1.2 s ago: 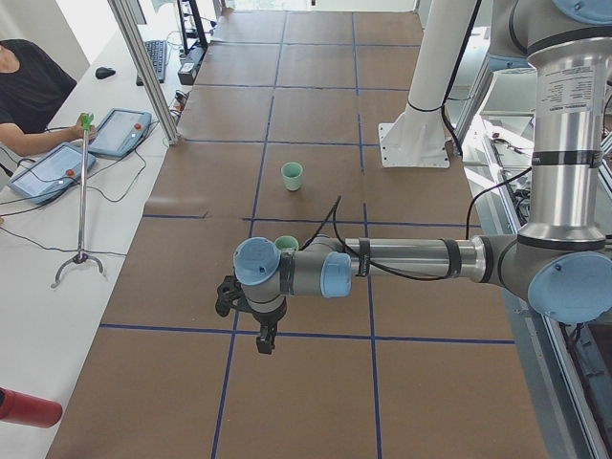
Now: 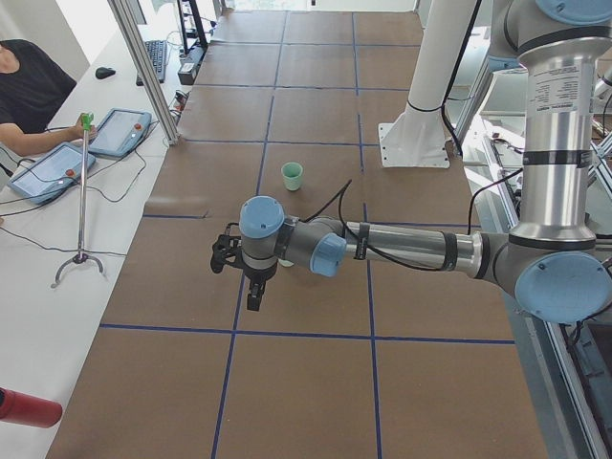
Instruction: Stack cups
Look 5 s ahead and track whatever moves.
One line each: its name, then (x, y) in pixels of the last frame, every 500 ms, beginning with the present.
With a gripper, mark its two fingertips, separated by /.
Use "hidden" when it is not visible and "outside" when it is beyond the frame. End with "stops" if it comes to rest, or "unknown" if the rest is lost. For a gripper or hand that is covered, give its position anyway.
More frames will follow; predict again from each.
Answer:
light green cup: (287, 251) (287, 251) (287, 251) (287, 251) (287, 251) (286, 249) (282, 226) (278, 204) (281, 183) (284, 162) (285, 155)
black robot gripper: (252, 310)/(254, 304) (261, 297)/(262, 291) (269, 284)/(271, 278) (276, 274)/(277, 268) (280, 271)/(281, 265) (283, 265)/(284, 260) (279, 238)/(280, 233) (275, 211)/(276, 207) (280, 191)/(281, 187) (286, 171)/(286, 167) (287, 164)/(288, 160)

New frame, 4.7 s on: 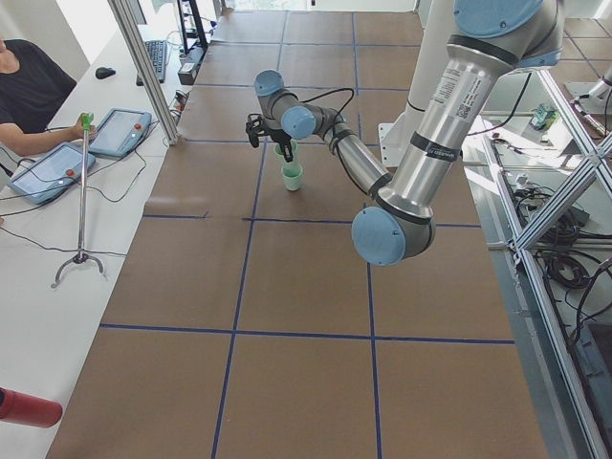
light green cup: (286, 152) (285, 157) (288, 161) (292, 165) (292, 168) stops
black robot gripper: (289, 162)/(289, 158) (286, 166)/(287, 162) (289, 168)/(290, 164) (293, 169)/(293, 165) (289, 169)/(290, 164) (285, 168)/(286, 163) (272, 177)/(273, 172) (239, 207)/(240, 202) (247, 299)/(249, 294) (254, 366)/(256, 360) (257, 373)/(259, 367)

